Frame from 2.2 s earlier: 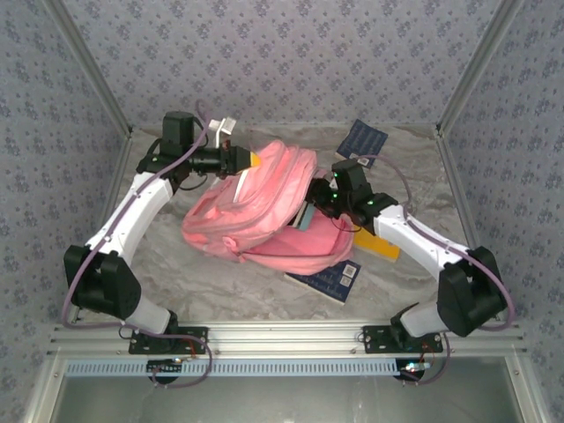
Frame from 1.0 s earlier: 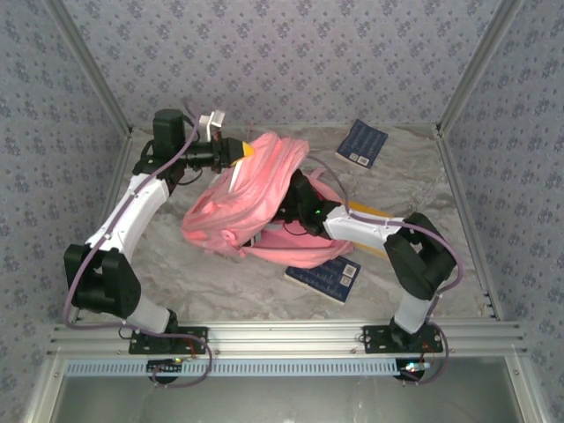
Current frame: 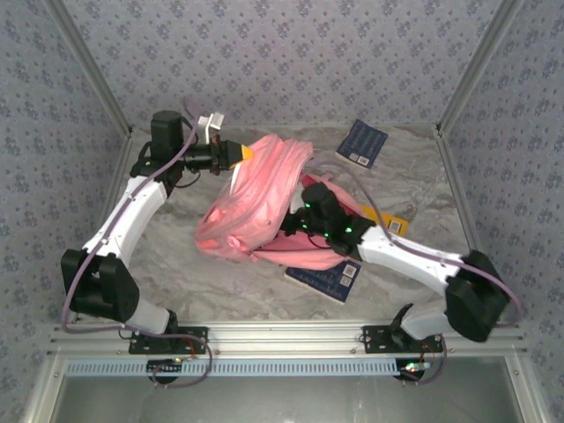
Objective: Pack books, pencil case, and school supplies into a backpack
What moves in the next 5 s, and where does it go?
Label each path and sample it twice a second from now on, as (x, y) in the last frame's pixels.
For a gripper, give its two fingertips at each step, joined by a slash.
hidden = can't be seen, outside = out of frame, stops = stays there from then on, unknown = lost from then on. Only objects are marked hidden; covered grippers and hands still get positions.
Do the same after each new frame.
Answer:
pink backpack: (273, 208) (250, 200) (235, 201) (224, 207) (222, 206) (220, 206) stops
dark blue book: (323, 271) (323, 271) (323, 271) (323, 271) (323, 271) (323, 271) (324, 271) (325, 274) (318, 282) (311, 277) (306, 250)
robot's left gripper: (245, 146)/(245, 146) (219, 145)/(219, 145) (217, 160)/(217, 160) (228, 183)/(232, 180) (246, 215)/(261, 210) (266, 279)/(279, 279) (285, 271)/(298, 271) (291, 254)/(304, 252) (300, 251)/(312, 247) (295, 245)/(307, 240) (279, 225)/(294, 222)
robot's right gripper: (257, 217)/(282, 204) (311, 205)/(336, 203) (297, 269)/(321, 250) (311, 254)/(338, 243) (330, 249)/(354, 255) (329, 250)/(352, 256) (325, 253)/(348, 259) (323, 257)/(344, 265) (318, 261)/(331, 271) (327, 265)/(328, 266) (319, 230)/(320, 231)

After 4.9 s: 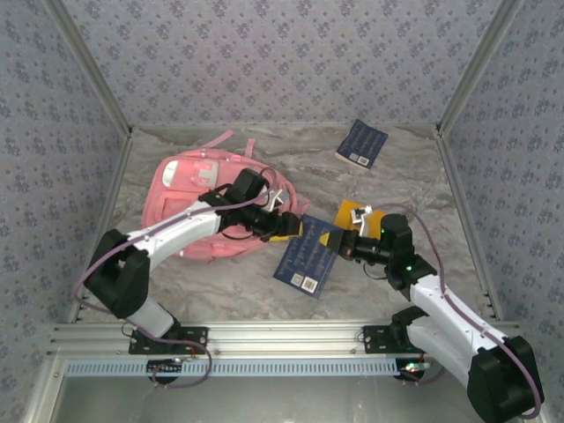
pink backpack: (218, 204) (218, 204) (218, 204) (218, 204) (218, 204) (218, 204) (218, 204) (218, 204) (218, 204) (219, 204) (232, 206)
dark blue book: (308, 255) (299, 232) (288, 218) (262, 186) (260, 170) (263, 168) (286, 181) (315, 197) (337, 211) (343, 216) (347, 218)
robot's left gripper: (281, 229)/(296, 225) (278, 214)/(290, 211) (282, 205)/(283, 205) (240, 179)/(240, 177) (238, 165)/(238, 163) (240, 166)/(240, 164) (240, 174)/(242, 167) (228, 180)/(247, 173) (238, 194)/(250, 191) (247, 196)/(247, 196) (247, 185)/(247, 185)
robot's right gripper: (321, 238)/(322, 239) (311, 213)/(311, 213) (307, 202)/(307, 203) (324, 191)/(331, 196) (288, 184)/(292, 192) (273, 173)/(273, 176) (280, 179)/(281, 180) (329, 199)/(330, 200) (343, 217)/(344, 218) (345, 220)/(347, 221) (355, 217)/(357, 218)

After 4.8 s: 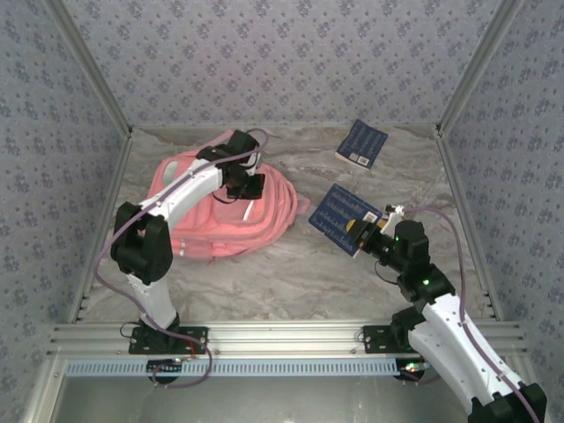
pink backpack: (220, 204) (249, 211) (254, 209) (268, 222) (274, 227) (278, 231) (273, 224) (238, 207) (216, 197) (214, 199) (211, 201)
dark blue book: (346, 219) (349, 216) (326, 220) (291, 225) hidden hidden hidden hidden hidden hidden hidden
yellow book: (368, 230) (368, 230) (368, 230) (368, 230) (368, 230) (368, 230) (368, 230) (368, 230) (362, 228) (347, 221) (331, 215)
robot's left gripper: (246, 189)/(246, 189) (246, 175)/(246, 175) (241, 174)/(241, 174) (259, 181)/(259, 181) (259, 192)/(259, 192) (256, 185)/(256, 185) (248, 178)/(248, 178) (209, 158)/(209, 158) (223, 164)/(236, 163) (274, 172)/(288, 172) (272, 185)/(286, 182)
robot's right gripper: (350, 222)/(352, 223) (353, 219)/(355, 220) (332, 222)/(333, 223) (298, 224)/(299, 225) (277, 223)/(279, 225) (257, 205)/(267, 215) (300, 202)/(316, 209) (370, 211)/(393, 228) (396, 225)/(418, 248) (379, 223)/(399, 244) (342, 227)/(364, 239)

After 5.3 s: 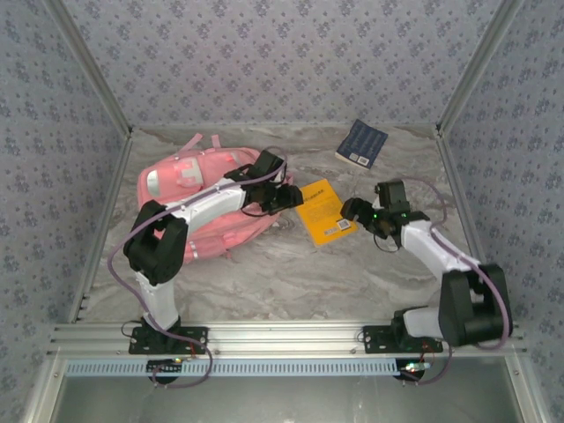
yellow book: (322, 211) (321, 212) (316, 212) (312, 214) (308, 213) (311, 218) (316, 225) (312, 209) (308, 193) (301, 178) (284, 162)
robot's left gripper: (277, 200)/(291, 195) (282, 214)/(294, 207) (285, 213)/(296, 207) (283, 215)/(292, 210) (280, 216)/(287, 213) (285, 220)/(291, 218) (278, 218)/(291, 215) (255, 189)/(274, 177) (277, 179)/(287, 167) (289, 170)/(290, 168) (260, 157)/(261, 155)
robot's right gripper: (346, 210)/(369, 222) (329, 199)/(348, 210) (325, 198)/(338, 211) (329, 202)/(334, 214) (327, 199)/(328, 210) (315, 215)/(318, 226) (322, 227)/(324, 230) (317, 206)/(318, 207) (310, 191)/(310, 192) (314, 190)/(314, 191) (334, 185)/(341, 191)

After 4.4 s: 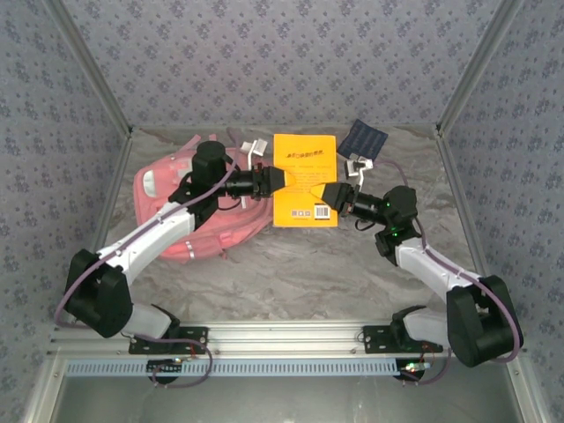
pink backpack: (204, 202) (204, 202) (204, 202) (204, 202) (204, 202) (204, 202) (204, 202) (214, 204) (226, 207) (238, 210) (264, 212)
yellow book: (305, 181) (288, 165) (275, 153) (279, 154) (283, 154) (308, 168) (331, 194) (341, 199) (349, 199) (356, 199) (374, 210)
robot's left gripper: (289, 169)/(290, 167) (269, 163)/(270, 161) (253, 148)/(253, 146) (260, 151)/(259, 149) (260, 151)/(259, 149) (251, 168)/(256, 158) (214, 174)/(228, 164) (229, 178)/(239, 173) (233, 175)/(233, 175) (254, 181)/(254, 181) (253, 174)/(253, 174)
robot's right gripper: (313, 188)/(312, 189) (332, 186)/(339, 190) (307, 189)/(313, 199) (298, 172)/(300, 179) (298, 168)/(299, 172) (313, 178)/(314, 180) (339, 208)/(342, 210) (346, 212)/(349, 214) (346, 215)/(349, 217) (360, 210)/(363, 211) (379, 219)/(382, 220)

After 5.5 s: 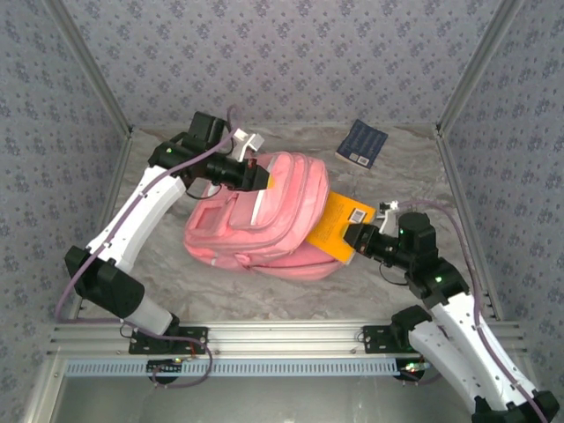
pink backpack: (267, 219) (281, 229) (280, 226) (278, 223) (277, 222) (276, 220) (265, 215) (241, 206) (206, 206) stops
yellow book: (337, 224) (325, 217) (317, 220) (310, 223) hidden hidden hidden hidden hidden hidden hidden
robot's left gripper: (264, 179)/(264, 179) (267, 181)/(267, 181) (266, 174)/(266, 174) (268, 173)/(268, 173) (271, 171)/(271, 171) (270, 167)/(270, 167) (253, 166)/(253, 166) (225, 171)/(225, 171) (200, 185)/(216, 177) (191, 186)/(208, 178) (199, 184)/(217, 177)
robot's right gripper: (342, 229)/(345, 230) (332, 218)/(333, 219) (321, 219)/(323, 221) (319, 227)/(321, 228) (280, 215)/(282, 217) (259, 204)/(272, 213) (302, 198)/(319, 204) (348, 178)/(372, 191) (352, 138)/(366, 147) (364, 145)/(364, 145) (366, 161)/(367, 161)

